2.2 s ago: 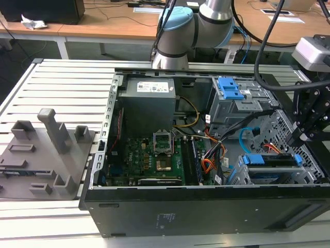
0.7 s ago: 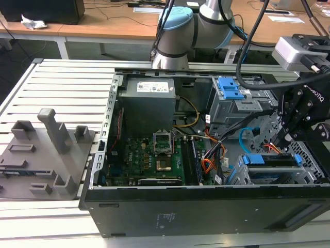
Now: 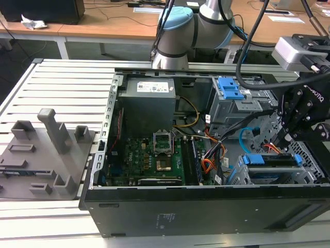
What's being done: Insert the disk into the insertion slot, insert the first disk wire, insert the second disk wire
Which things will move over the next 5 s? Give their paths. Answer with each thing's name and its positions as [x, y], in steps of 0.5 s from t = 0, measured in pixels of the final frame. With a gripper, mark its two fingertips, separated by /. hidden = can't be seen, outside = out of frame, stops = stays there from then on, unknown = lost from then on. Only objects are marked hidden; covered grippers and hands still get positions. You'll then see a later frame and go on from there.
gripper: [279, 142]/[279, 143] [276, 137]/[282, 148] [274, 134]/[280, 145] [271, 128]/[277, 139] [271, 128]/[277, 139] [270, 128]/[278, 139] [270, 128]/[279, 139] [267, 126]/[276, 136] [262, 122]/[269, 132] [254, 123]/[261, 133] [251, 126]/[258, 136]

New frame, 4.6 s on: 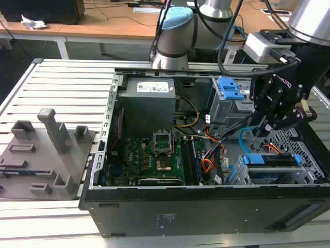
blue SATA cable with black connector: [246, 137] [246, 137] [246, 137] [246, 138] [246, 138] [248, 141] [253, 145] [256, 145] [257, 145] stops
gripper: [253, 124]/[260, 134] [250, 126]/[257, 136] [251, 127]/[257, 135] [253, 130]/[255, 133] [254, 132]/[255, 134] [258, 141]/[260, 144] [266, 147]/[268, 149] [271, 150]/[273, 153] [271, 150]/[273, 153] [272, 150]/[274, 153] [274, 150]/[275, 153]

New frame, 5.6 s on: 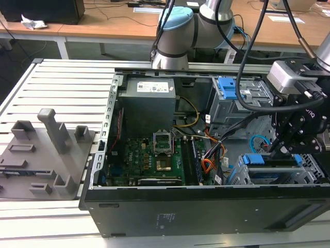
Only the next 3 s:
gripper: [273, 151]/[275, 154] [273, 150]/[275, 153] [273, 150]/[275, 153] [273, 151]/[275, 154] [272, 153]/[274, 155] [273, 149]/[276, 155] [282, 136]/[285, 142]

